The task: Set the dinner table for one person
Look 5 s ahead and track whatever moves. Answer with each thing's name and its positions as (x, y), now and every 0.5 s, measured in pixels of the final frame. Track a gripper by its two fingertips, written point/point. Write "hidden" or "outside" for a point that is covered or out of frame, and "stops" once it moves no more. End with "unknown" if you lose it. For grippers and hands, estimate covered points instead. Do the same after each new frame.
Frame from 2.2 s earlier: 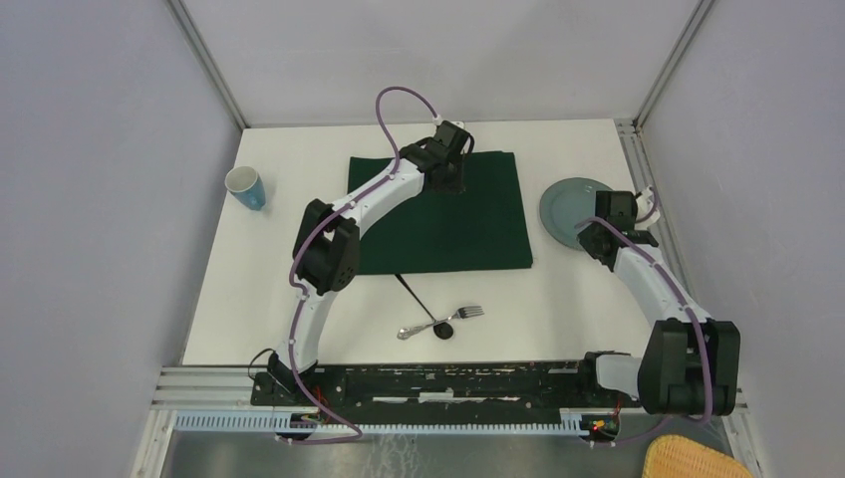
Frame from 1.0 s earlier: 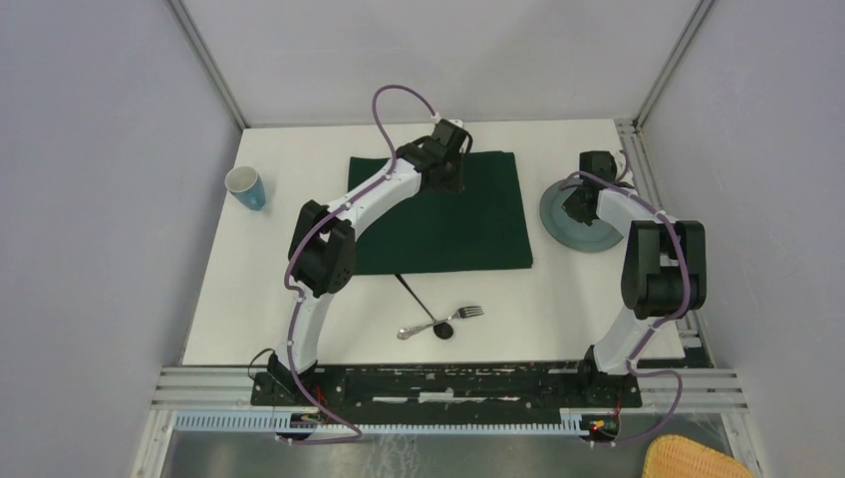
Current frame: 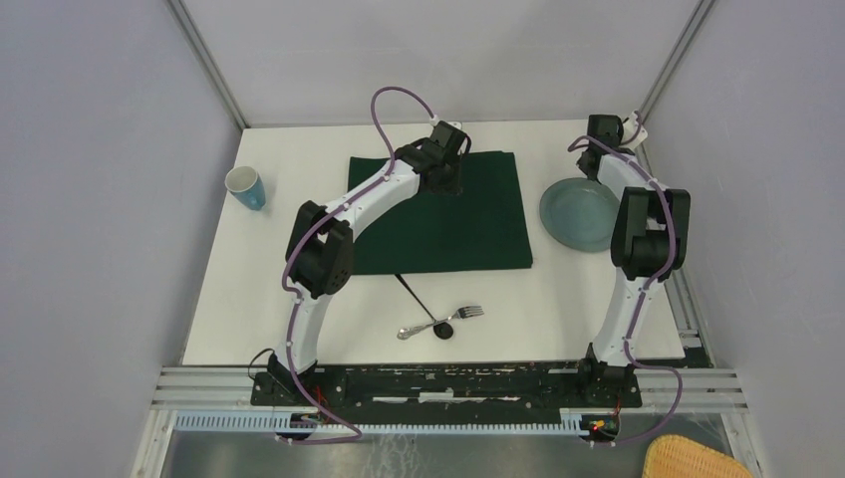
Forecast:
teal plate: (582, 214) (582, 214) (582, 214) (581, 223) (581, 232) (582, 240) stops
robot's left gripper: (451, 191)/(456, 191) (452, 187)/(457, 187) (452, 186)/(457, 186) (452, 185)/(457, 185) (453, 185)/(458, 185) (454, 186)/(459, 186) (455, 185)/(461, 185) (461, 187)/(467, 187) (486, 192)/(489, 192) (504, 213)/(508, 214) (501, 216)/(504, 218)
robot's right gripper: (595, 171)/(595, 171) (598, 169)/(598, 169) (592, 173)/(592, 173) (588, 179)/(588, 179) (585, 195)/(585, 195) (579, 191)/(586, 197) (590, 177)/(605, 192) (590, 203)/(608, 224) (593, 225)/(609, 247) (608, 244)/(620, 269) (606, 257)/(617, 282)

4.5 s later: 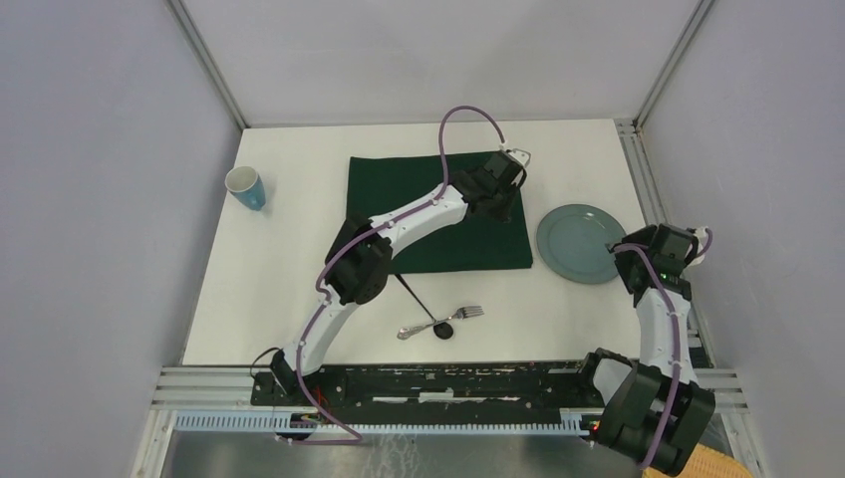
robot's right gripper: (608, 245)/(621, 270) (607, 257)/(617, 282) (609, 246)/(617, 271) (614, 227)/(622, 256) (628, 227)/(631, 255) (630, 232)/(629, 259) (628, 239)/(626, 267) (631, 246)/(632, 275) (634, 247)/(635, 276) (634, 242)/(633, 270) (616, 235)/(619, 262)

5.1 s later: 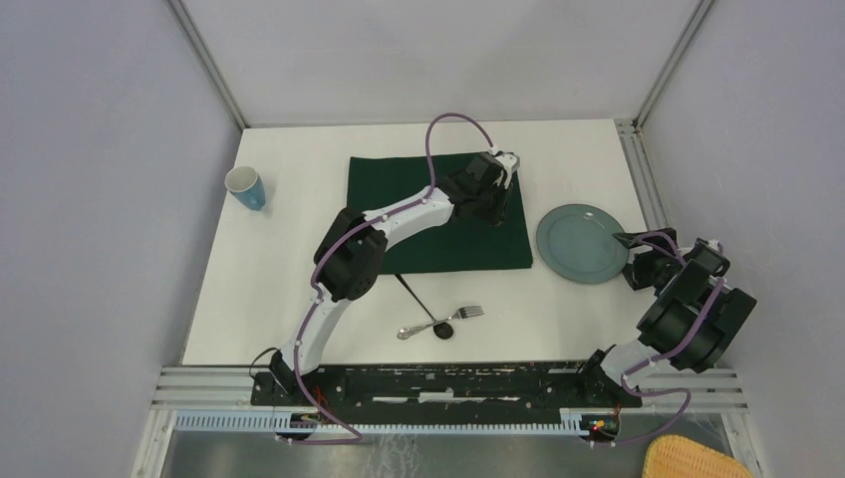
robot's left gripper: (502, 219)/(506, 220) (511, 215)/(513, 216) (519, 219)/(522, 221) (523, 232)/(526, 234) (526, 231)/(529, 233) (531, 227)/(534, 229) (530, 228)/(533, 230) (530, 223)/(533, 225) stops
robot's right gripper: (615, 235)/(618, 262) (612, 233)/(616, 259) (612, 233)/(616, 259) (612, 233)/(616, 259) (612, 233)/(616, 259) (612, 232)/(616, 258) (611, 232)/(616, 257) (611, 231)/(615, 256) (609, 230)/(614, 255) (605, 224)/(610, 247) (601, 223)/(606, 243)

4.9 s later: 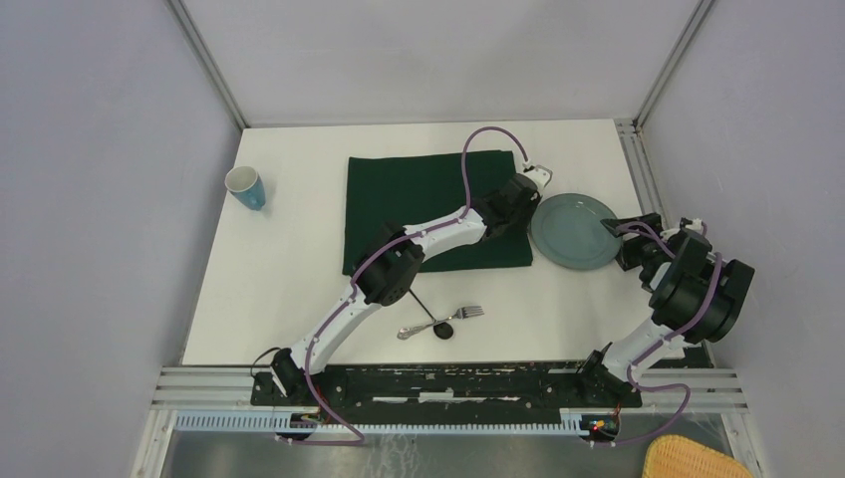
teal plate: (574, 231) (574, 232) (573, 232) (573, 231) (574, 229) (575, 225) (575, 220) (563, 212) (537, 205) (488, 201) (461, 197)
robot's left gripper: (528, 219)/(531, 221) (527, 218)/(531, 220) (527, 217)/(530, 219) (526, 216)/(530, 218) (525, 216)/(529, 217) (525, 216)/(529, 218) (517, 207)/(527, 213) (520, 167)/(532, 174) (484, 154)/(498, 160) (439, 140)/(454, 144) (427, 145)/(442, 149)
robot's right gripper: (601, 222)/(606, 243) (593, 230)/(597, 246) (583, 247)/(584, 251) (583, 247)/(583, 250) (583, 241)/(583, 244) (584, 239)/(585, 242) (585, 234)/(586, 237) (582, 229)/(582, 232) (555, 214)/(555, 217) (502, 210)/(503, 213) (475, 201)/(476, 203)

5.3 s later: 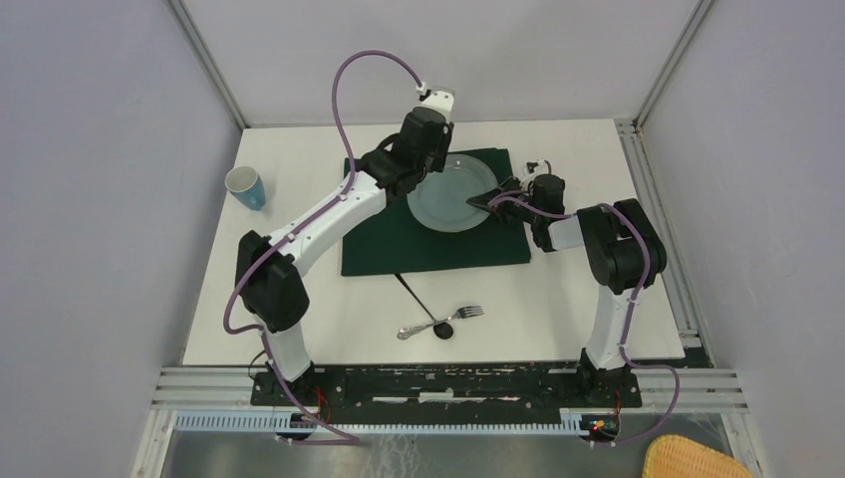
teal plate: (452, 193) (438, 207) (435, 208) stops
robot's left gripper: (425, 147)/(440, 151) (423, 147)/(439, 151) (423, 147)/(438, 150) (419, 147)/(435, 151) (418, 146)/(433, 150) (417, 149)/(432, 152) (417, 149)/(432, 153) (418, 150)/(433, 153) (418, 149)/(434, 153) (412, 165)/(413, 165) (394, 195)/(394, 195)
robot's right gripper: (468, 202)/(469, 204) (455, 213)/(457, 215) (452, 213)/(453, 215) (448, 216)/(450, 218) (446, 215)/(447, 217) (445, 213)/(449, 219) (451, 211)/(457, 217) (462, 212)/(470, 218) (471, 203)/(481, 209) (499, 195)/(499, 195) (504, 210)/(504, 210)

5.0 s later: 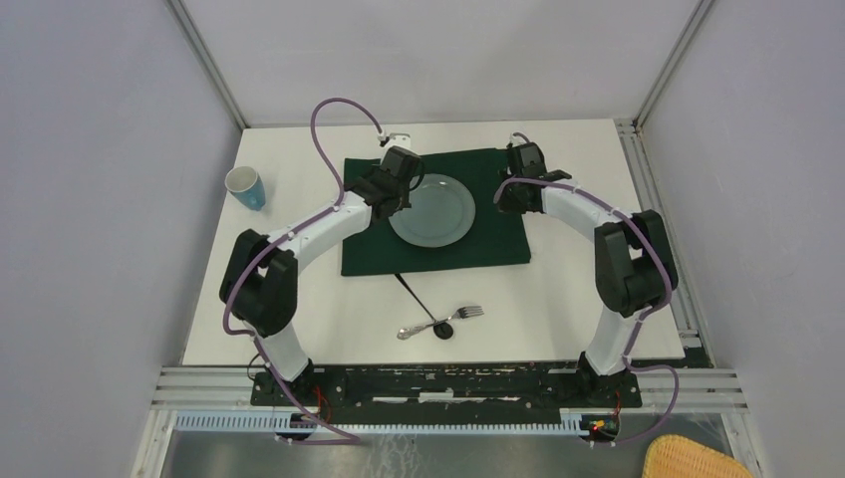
robot's left gripper: (394, 196)/(394, 196) (372, 200)/(372, 200) (371, 198)/(371, 198) (370, 197)/(370, 197) (371, 196)/(371, 196) (370, 195)/(370, 195) stops

